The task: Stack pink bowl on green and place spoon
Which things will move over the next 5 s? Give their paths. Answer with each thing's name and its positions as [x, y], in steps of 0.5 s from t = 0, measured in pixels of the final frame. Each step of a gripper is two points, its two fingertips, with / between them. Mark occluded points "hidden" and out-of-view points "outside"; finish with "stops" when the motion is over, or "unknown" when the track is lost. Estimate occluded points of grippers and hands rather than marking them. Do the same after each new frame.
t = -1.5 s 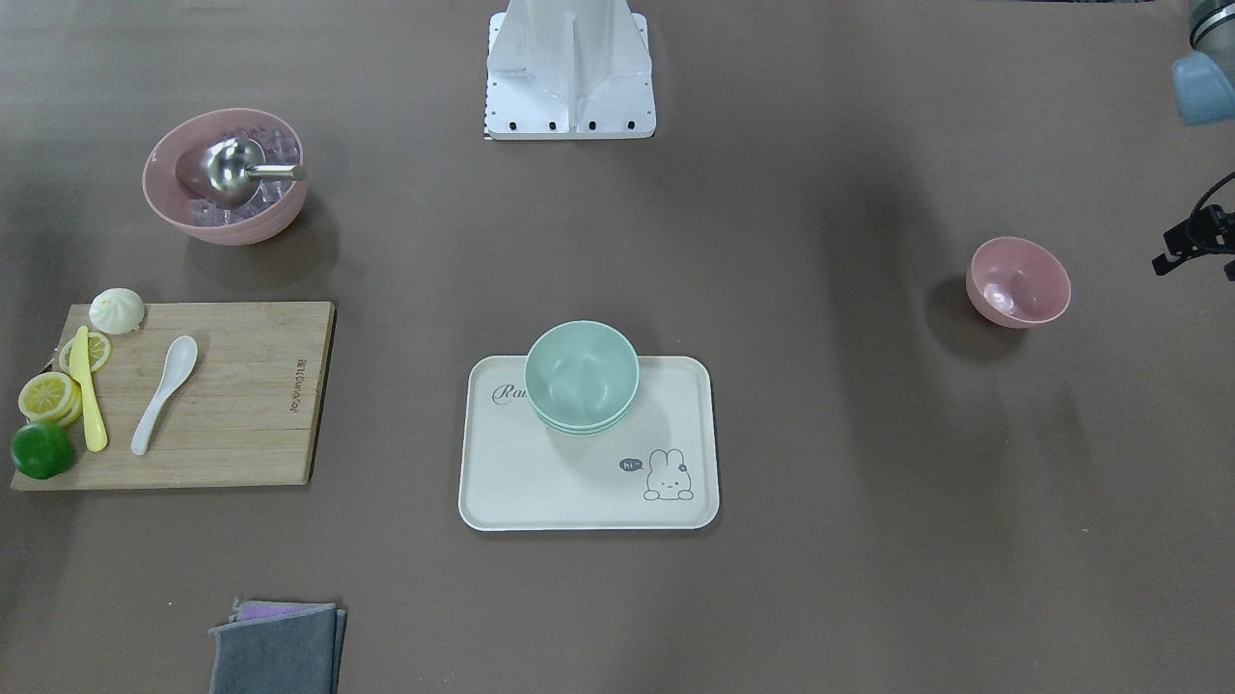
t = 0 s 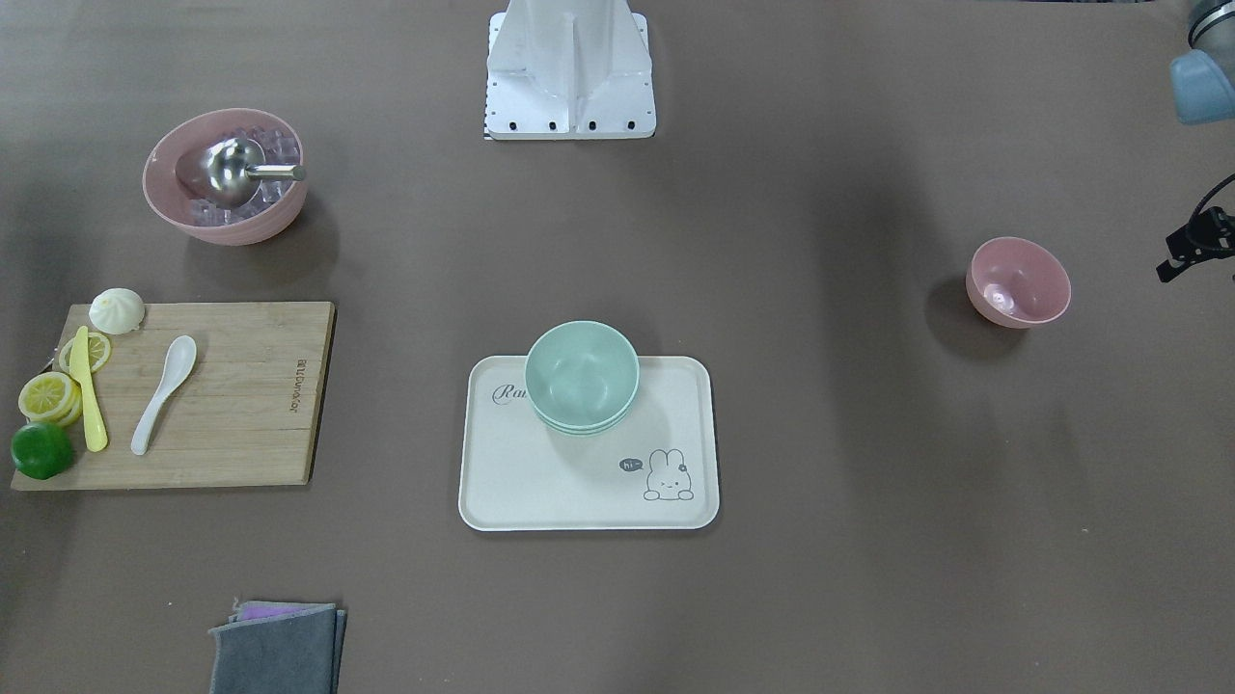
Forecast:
small pink bowl: [1017, 281] [1017, 281] [1017, 281] [1017, 281] [1015, 281] [1014, 280] [1005, 282] [994, 285] [979, 288] [838, 295] [707, 312]
robot's left gripper: outside/[1164, 277] [1231, 289]/[1160, 277] [1219, 292]/[1150, 281] [1137, 293]/[1073, 283] [1073, 290]/[1017, 281] [1066, 291]/[1015, 283] [1073, 285]/[1022, 276] [1053, 283]/[1033, 280] [1026, 292]/[1023, 292] [898, 295]/[895, 295] [680, 307]/[677, 308]
robot's right gripper: outside outside outside outside outside outside outside outside outside [79, 379]/[1, 390] [180, 377]/[109, 381]

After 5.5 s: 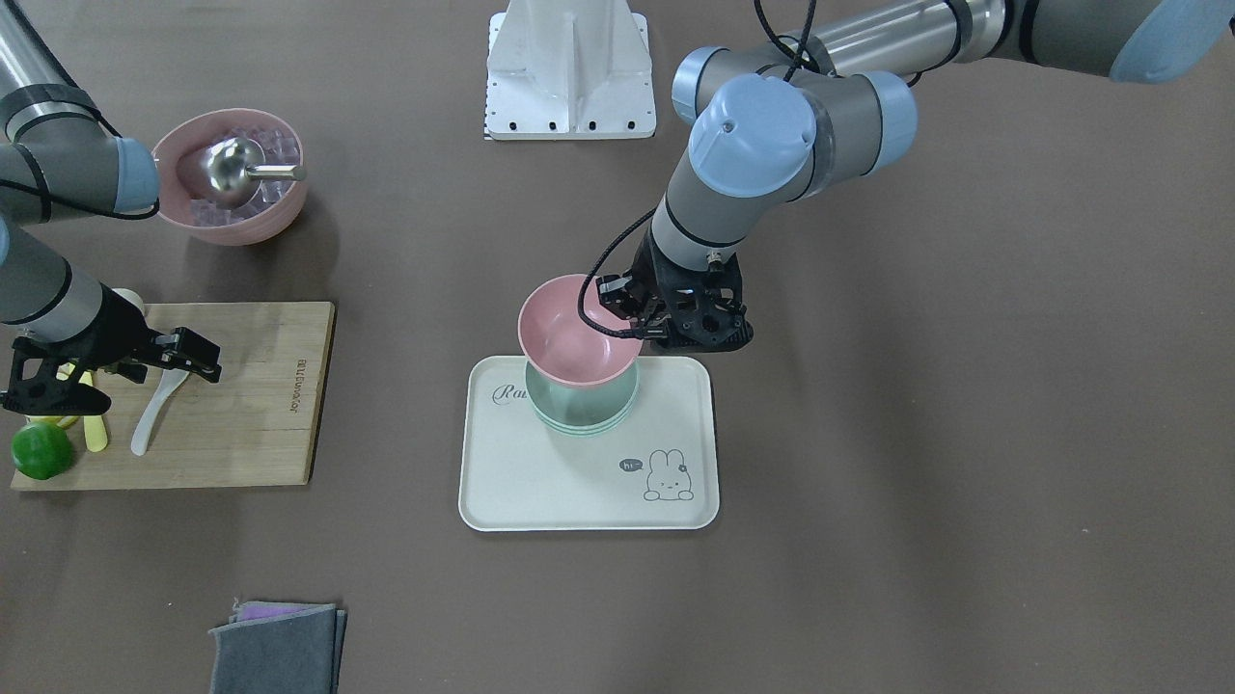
small pink bowl: [579, 330] [573, 346] [575, 358] [581, 367] stops
white spoon: [168, 386] [168, 386] [177, 393] [191, 405] [333, 384] [518, 351] [539, 358] [559, 365] stops
robot's left gripper: [640, 322]/[637, 322] [633, 339]/[630, 339] [645, 356]/[610, 355] [744, 344]/[671, 339] [906, 303]/[837, 290] [1021, 276]/[954, 256] [1031, 278]/[964, 257] [1035, 285]/[969, 267] [1073, 289]/[1007, 271] [1213, 292]/[1136, 276] outside/[1203, 269]
robot's right gripper: [217, 374]/[148, 374] [207, 378]/[145, 375] [191, 382]/[158, 380] [195, 392]/[172, 391] [317, 401]/[294, 396] [530, 355]/[509, 348] [573, 344]/[551, 338] [547, 350]/[504, 338] [392, 355]/[325, 336] [82, 349]/[1, 348] outside

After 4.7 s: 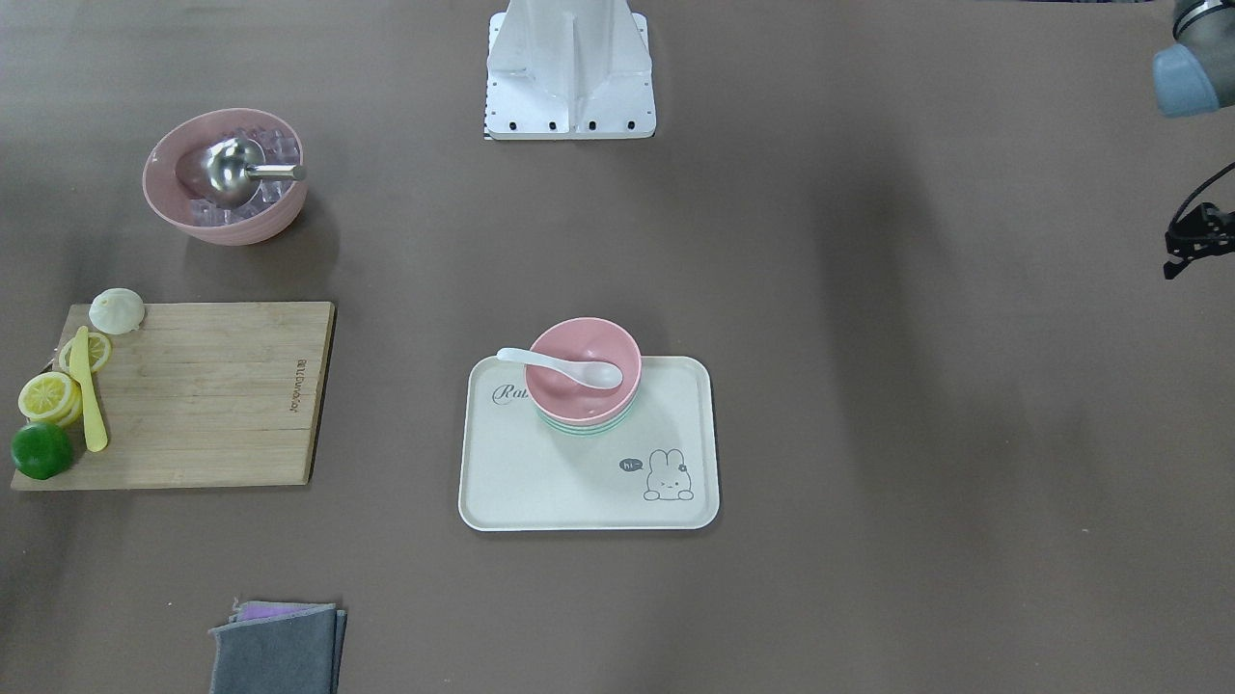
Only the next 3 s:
robot's left gripper: outside/[1171, 274] outside/[1201, 269] stops
robot's right gripper: [5, 336]/outside outside outside outside outside outside outside

